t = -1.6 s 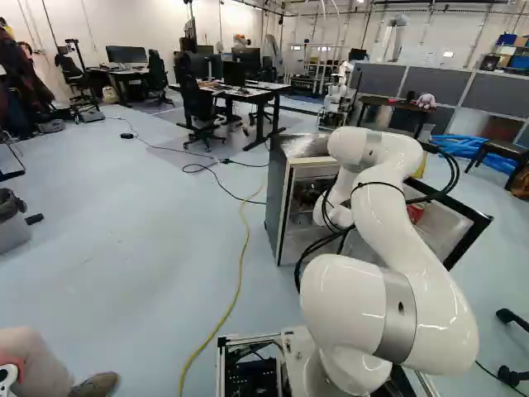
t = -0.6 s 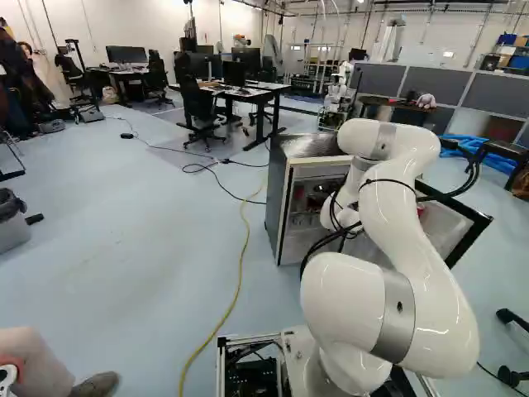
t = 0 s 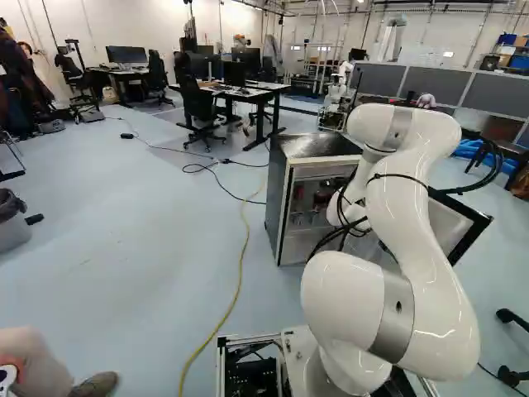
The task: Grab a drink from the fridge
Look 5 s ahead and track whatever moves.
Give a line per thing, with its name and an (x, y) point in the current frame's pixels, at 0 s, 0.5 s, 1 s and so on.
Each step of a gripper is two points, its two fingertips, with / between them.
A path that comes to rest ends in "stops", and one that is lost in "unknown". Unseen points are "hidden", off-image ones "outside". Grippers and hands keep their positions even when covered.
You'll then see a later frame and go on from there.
red soda can: (321, 199) (324, 197) (327, 195) (331, 194) (332, 190) (334, 187) (336, 183) (338, 179) hidden hidden hidden
robot's right gripper: (314, 196)/(322, 196) (318, 194)/(326, 193) (321, 191)/(330, 190) (325, 188)/(334, 188) (328, 184)/(338, 184) (329, 181)/(340, 181) (331, 176)/(342, 177) (335, 172)/(346, 172) (339, 168)/(351, 168) (342, 162)/(354, 163) (343, 159)/(355, 159)

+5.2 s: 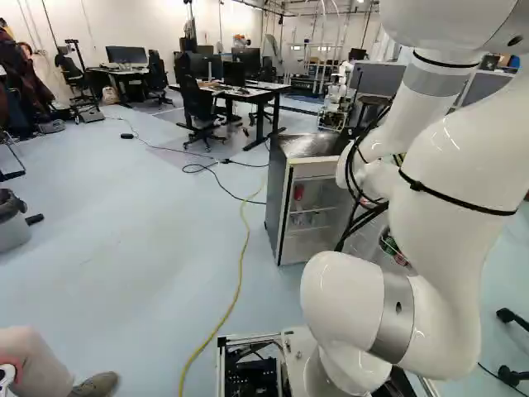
robot's right gripper: (342, 159)/(354, 159) (343, 153)/(355, 153) (343, 147)/(355, 147) (341, 146)/(353, 147) (337, 146)/(349, 146) (333, 145)/(344, 145) (328, 144)/(339, 144) (324, 142)/(335, 142) (322, 141)/(332, 141) (319, 141)/(335, 140) (314, 142)/(343, 141)

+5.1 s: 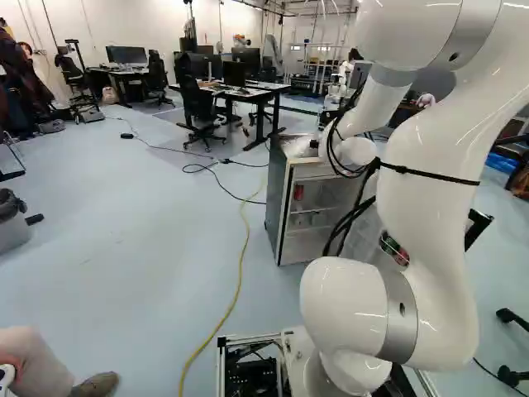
robot's right gripper: (314, 142)/(344, 141) (319, 142)/(350, 141) (332, 140)/(366, 140) (350, 141)/(387, 144) (367, 141)/(406, 146) (382, 141)/(423, 148) (396, 140)/(438, 148) (409, 139)/(451, 149) (418, 144)/(460, 156) (425, 151)/(467, 165) (429, 156)/(470, 173)

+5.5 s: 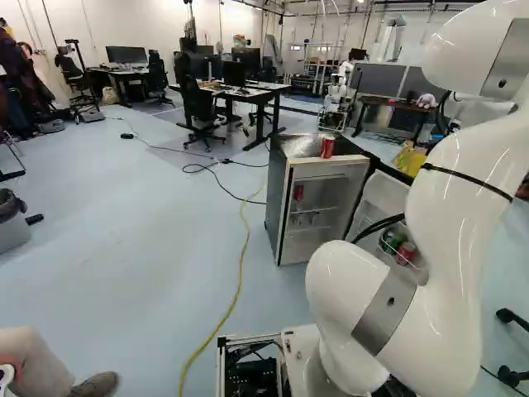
black mini fridge door: (405, 230) (405, 230) (405, 230) (405, 230) (405, 230) (405, 230) (405, 230) (405, 230) (404, 231) (399, 233) (391, 235)
robot's right gripper: (429, 160)/(467, 178) (427, 164)/(463, 183) (427, 169)/(462, 189) (432, 173)/(465, 194) (431, 180)/(463, 201) (431, 183)/(464, 204) (434, 186)/(467, 208) (433, 190)/(466, 213) (430, 194)/(465, 218) (427, 198)/(462, 224) (421, 202)/(457, 229)

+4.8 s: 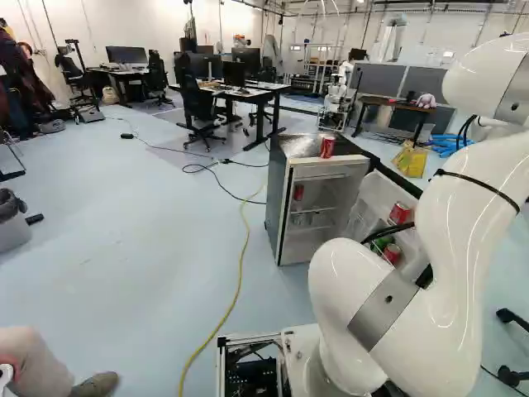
black mini fridge door: (394, 234) (386, 236) (377, 237) (369, 238) (361, 239) (353, 239) (345, 239) (336, 237) (333, 235) (330, 233) (329, 230)
robot's right gripper: (424, 200)/(459, 227) (417, 204)/(452, 232) (407, 207)/(443, 236) (397, 209)/(433, 238) (385, 210)/(422, 238) (374, 209)/(410, 237) (362, 208)/(398, 234) (351, 206)/(387, 231) (341, 204)/(376, 226) (334, 200)/(368, 220) (330, 195)/(364, 213)

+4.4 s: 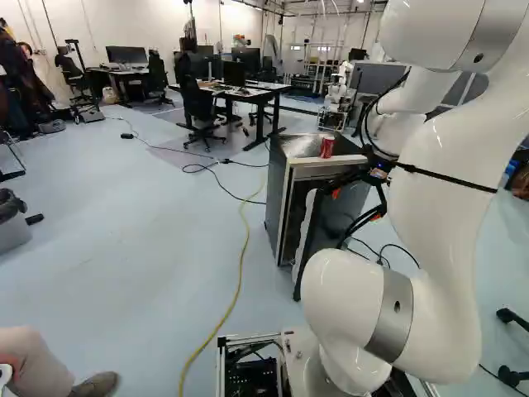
black mini fridge door: (331, 233) (329, 231) (328, 229) (327, 226) (326, 224) (325, 223) (325, 221) (325, 220) stops
robot's right gripper: (335, 201)/(369, 221) (331, 196)/(365, 214) (328, 192)/(361, 209) (326, 189)/(358, 205) (324, 187)/(356, 202) (323, 185)/(354, 200) (321, 184)/(352, 198) (320, 182)/(351, 196) stops

